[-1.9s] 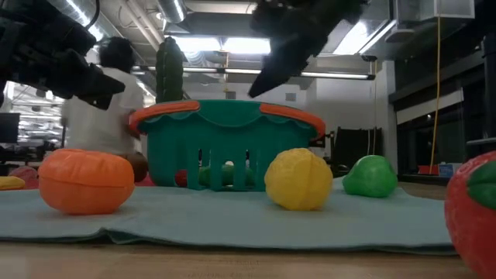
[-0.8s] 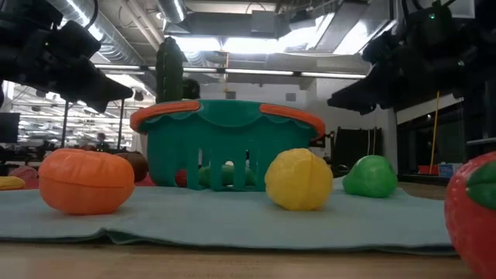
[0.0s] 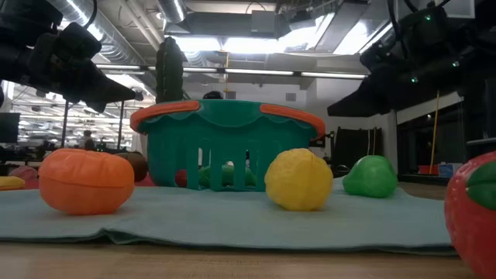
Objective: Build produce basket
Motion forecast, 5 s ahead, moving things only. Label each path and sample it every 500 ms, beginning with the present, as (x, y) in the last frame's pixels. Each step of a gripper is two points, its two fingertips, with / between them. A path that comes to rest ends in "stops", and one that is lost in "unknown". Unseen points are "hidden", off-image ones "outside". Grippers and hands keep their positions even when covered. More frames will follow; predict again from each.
small red toy fruit: hidden hidden hidden hidden hidden hidden hidden hidden (339, 112) (336, 104) (332, 89)
robot's right gripper: (326, 111)/(326, 113) (312, 126)/(313, 125) (306, 160)/(305, 158) (302, 174)/(301, 170) (298, 180)/(297, 176) (298, 179)/(298, 177) (297, 168)/(298, 166) (307, 123)/(307, 123) (329, 106)/(328, 109) (326, 110)/(326, 114) (325, 94)/(322, 99)

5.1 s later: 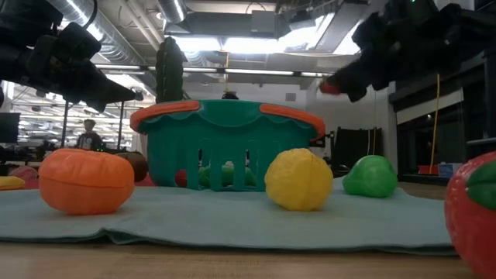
small red toy fruit: (331, 86) (332, 78) (333, 69) (308, 66) (277, 64) (268, 70) (260, 76) hidden hidden (252, 156) (255, 178)
robot's right gripper: (325, 81)/(321, 86) (328, 63)/(321, 69) (333, 60)/(327, 67) (306, 67)/(302, 74) (271, 60)/(267, 66) (258, 69)/(254, 74) (252, 81)/(247, 85) (239, 119)/(234, 121) (239, 146)/(233, 147) (238, 148)/(232, 149) (235, 133)/(229, 136)

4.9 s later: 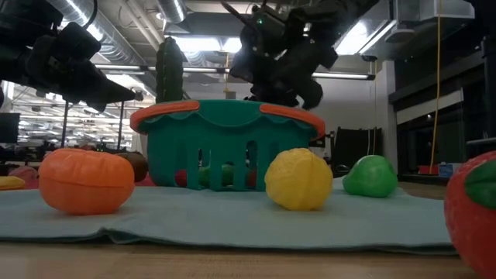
robot's right gripper: (238, 145)/(231, 146) (239, 99)/(234, 105) (274, 67)/(267, 78) (323, 73)/(312, 86) (323, 76)/(312, 89) (323, 76)/(312, 88) (318, 80)/(306, 92) (321, 78)/(304, 95) (315, 66)/(299, 84) (329, 80)/(319, 96) (356, 86)/(347, 108)

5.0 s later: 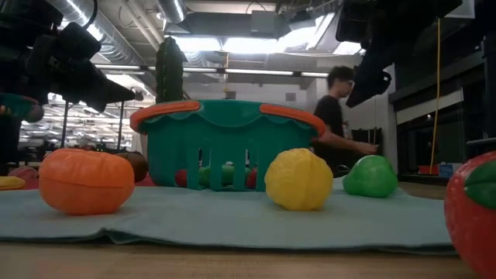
green toy pear: (370, 177) (370, 177) (370, 177) (370, 177) (370, 176) (363, 152) (343, 92) (334, 73) (323, 66) (292, 68) (261, 70)
robot's right gripper: (356, 86)/(347, 108) (363, 144)/(353, 154) (370, 169)/(364, 177) (369, 193)/(362, 196) (369, 199)/(363, 201) (371, 189)/(366, 193) (335, 92)/(333, 102) (315, 68)/(311, 80) (313, 59)/(308, 72) (280, 62)/(276, 73) (246, 60)/(239, 72)

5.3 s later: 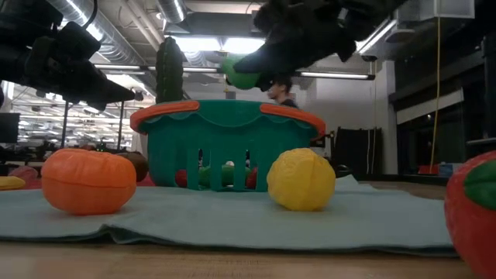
green toy pear: (242, 71) (232, 76) (224, 103) (220, 123) (197, 168) (199, 169) stops
robot's left gripper: (132, 97)/(132, 97) (131, 97)/(131, 97) (131, 98)/(131, 98) (131, 98)/(131, 98) (131, 98)/(131, 98) (131, 98)/(131, 98) (131, 98)/(131, 98) (131, 97)/(131, 97) (130, 84)/(130, 84) stops
robot's right gripper: (233, 73)/(226, 83) (228, 77)/(221, 86) (219, 116)/(212, 122) (219, 117)/(212, 130) (219, 85)/(214, 97) (285, 83)/(283, 89) (350, 80)/(347, 85) (424, 67)/(422, 69) (462, 58)/(459, 60) (466, 91)/(456, 97) (479, 99)/(448, 118)

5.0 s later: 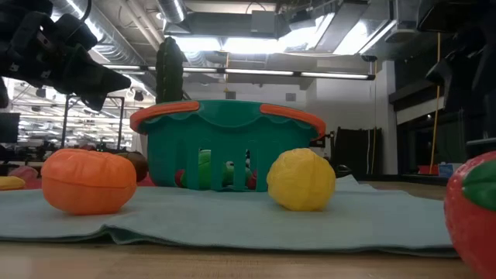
robot's right gripper: (479, 99)/(448, 118) outside/(479, 122) outside outside outside outside outside outside outside (456, 106)/(442, 112) (405, 76)/(395, 85)

